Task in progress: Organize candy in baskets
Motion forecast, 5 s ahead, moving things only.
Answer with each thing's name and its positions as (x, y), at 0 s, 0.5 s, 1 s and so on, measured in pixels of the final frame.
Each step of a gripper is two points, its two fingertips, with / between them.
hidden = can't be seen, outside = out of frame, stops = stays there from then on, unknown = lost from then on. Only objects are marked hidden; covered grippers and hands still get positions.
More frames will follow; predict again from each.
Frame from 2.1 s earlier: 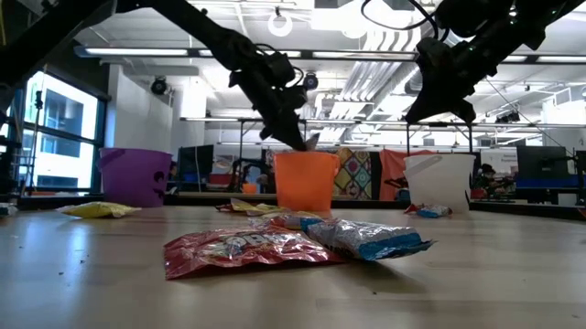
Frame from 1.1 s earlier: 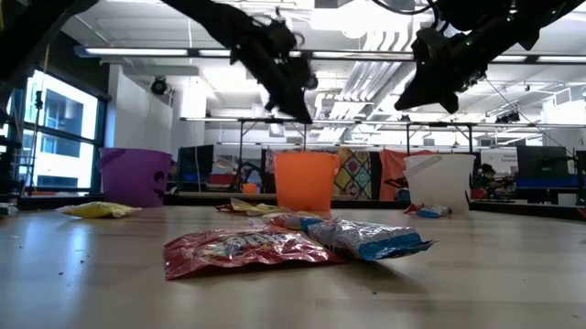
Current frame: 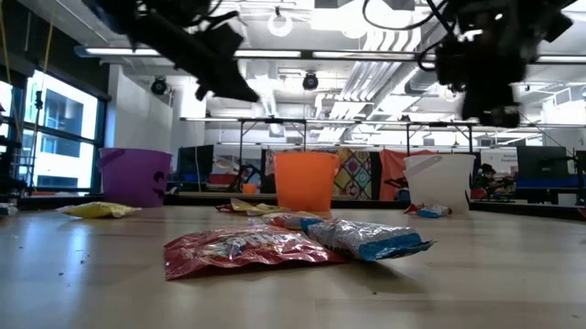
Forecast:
red candy packet: (583, 213) (583, 213) (583, 213) hidden (459, 160) (262, 99) (201, 60) (194, 46) (197, 47) (190, 58) (172, 86)
robot's left gripper: (257, 100)/(257, 100) (232, 101)/(232, 101) (228, 112)/(228, 112) (217, 106)/(217, 106) (201, 85)/(201, 85) (175, 69)/(175, 69) (169, 72)/(170, 68) (174, 61)/(181, 56) (187, 58)/(194, 54) (195, 57)/(199, 56) (195, 54)/(195, 54)
robot's right gripper: (467, 119)/(467, 119) outside (582, 205)/outside outside (410, 156)/(411, 156) (253, 97)/(254, 97) (202, 57)/(202, 58) (203, 49)/(203, 49) (203, 46)/(203, 46) (200, 44)/(200, 44) (199, 41)/(204, 53)

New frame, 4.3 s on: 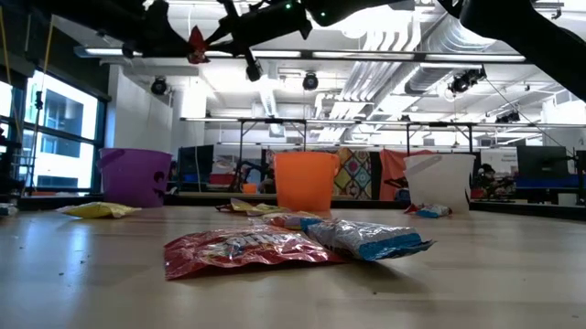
red candy packet: (197, 47) (179, 75) (161, 103) (146, 125) hidden hidden hidden hidden hidden hidden hidden
yellow candy packet: (98, 210) (98, 210) (98, 210) (98, 210) (98, 210) (98, 210) (98, 210) (98, 210) (98, 210) (127, 192) (176, 162)
robot's left gripper: (189, 54)/(195, 51) (197, 56)/(198, 55) (177, 82)/(177, 82) (140, 139)/(140, 139) (141, 140)/(147, 140) (153, 101)/(157, 96) (147, 116)/(146, 108) (144, 149)/(142, 140) (135, 183)/(133, 176) (122, 208)/(117, 207) (117, 215)/(113, 215)
robot's right gripper: (202, 45)/(202, 45) (200, 44)/(202, 49) (207, 33)/(215, 49) (218, 41)/(227, 56) (215, 41)/(223, 56) (217, 56)/(218, 57) (224, 84)/(224, 84) (232, 95)/(232, 95) (272, 89)/(272, 89) (276, 78)/(276, 78) (280, 75)/(280, 75)

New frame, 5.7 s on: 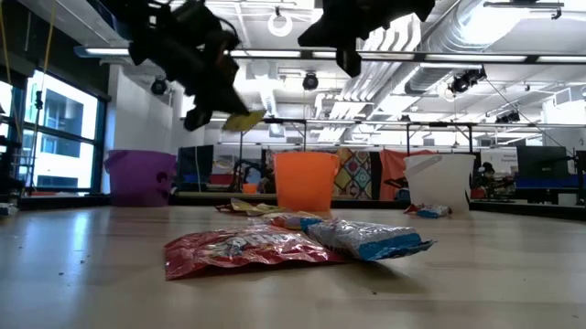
yellow candy packet: (244, 121) (268, 87) (284, 69) (291, 63) (360, 92) (423, 133) hidden hidden hidden hidden hidden
red candy packet: (418, 209) (418, 209) (418, 209) (418, 209) (418, 209) (418, 209) (418, 209) (418, 209) (418, 209) (416, 209) (400, 189)
robot's left gripper: (247, 117)/(247, 116) (268, 83)/(268, 83) (282, 63)/(282, 63) (285, 59)/(285, 59) (280, 72)/(283, 59) (282, 69)/(285, 56) (282, 69)/(284, 57) (280, 77)/(283, 69) (274, 84)/(274, 84) (274, 75)/(274, 75) (275, 74)/(275, 74)
robot's right gripper: (301, 44)/(301, 44) (299, 51)/(308, 72) (295, 46)/(303, 67) (299, 58)/(300, 59) (349, 79)/(349, 79) (438, 121)/(438, 121) (427, 155)/(432, 155) (410, 108)/(424, 111) (415, 167)/(429, 169) (413, 209)/(428, 207) (413, 204)/(414, 204)

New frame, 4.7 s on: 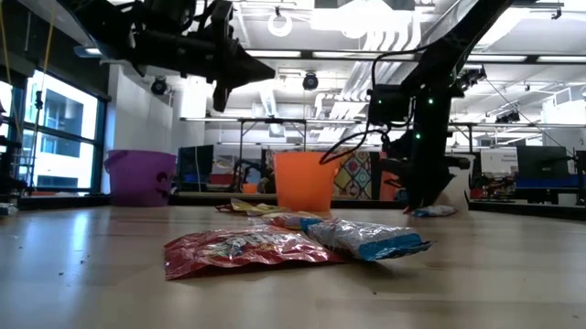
red candy packet: (415, 208) (390, 176) (349, 121) (317, 75) (317, 72) (316, 74) (301, 90) (245, 110) (169, 131) (146, 141) hidden
robot's left gripper: (274, 74)/(274, 74) (274, 71)/(275, 71) (280, 64)/(282, 48) (291, 63)/(295, 41) (308, 72)/(314, 50) (309, 71)/(310, 66) (303, 81)/(303, 81) (245, 98)/(245, 98) (162, 123)/(162, 123) (150, 129)/(150, 129) (154, 127)/(162, 128)
robot's right gripper: (415, 212)/(426, 211) (386, 176)/(387, 176) (322, 78)/(322, 79) (317, 69)/(317, 69) (316, 67)/(316, 67) (316, 66)/(316, 67) (315, 66)/(320, 78) (319, 76)/(326, 90) (320, 79)/(327, 92) stops

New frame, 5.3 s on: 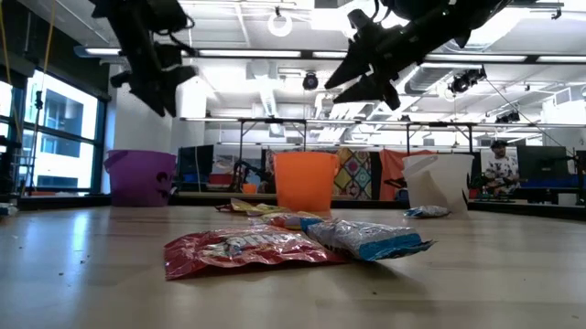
silver and blue candy packet: (427, 212) (427, 212) (427, 212) (426, 212) (384, 188) (314, 148) (301, 146) hidden hidden hidden hidden
robot's left gripper: (166, 115)/(175, 115) (212, 93)/(218, 88) (232, 94)/(236, 84) (232, 93)/(236, 84) (232, 94)/(236, 84) (230, 96)/(234, 87) (232, 93)/(235, 84) (228, 86)/(230, 76) (210, 81)/(212, 71) (203, 81)/(204, 72) (203, 82)/(203, 72)
robot's right gripper: (326, 89)/(334, 102) (392, 152)/(400, 159) (429, 194)/(459, 200) (424, 217)/(448, 220) (370, 162)/(372, 163) (309, 133)/(311, 134) (296, 136)/(307, 140) (297, 116)/(300, 117) (291, 130)/(291, 130) (295, 180)/(313, 192) (299, 214)/(324, 227)

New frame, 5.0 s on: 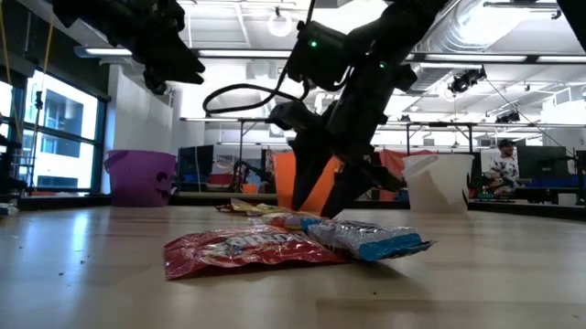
yellow and pink candy packet: (287, 221) (299, 210) (319, 190) (394, 132) (443, 143) hidden hidden hidden hidden hidden hidden
robot's left gripper: (203, 82)/(203, 72) (201, 83)/(202, 73) (202, 83)/(203, 73) (206, 80)/(208, 71) (205, 82)/(208, 73) (205, 82)/(207, 74) (201, 87)/(204, 79) (201, 87)/(203, 79) stops
robot's right gripper: (299, 214)/(324, 227) (314, 224)/(321, 227) (328, 171)/(328, 171) (398, 116)/(398, 116) (441, 131)/(441, 131) (439, 140)/(450, 139) (431, 103)/(433, 104) outside outside outside (411, 126)/(413, 126)

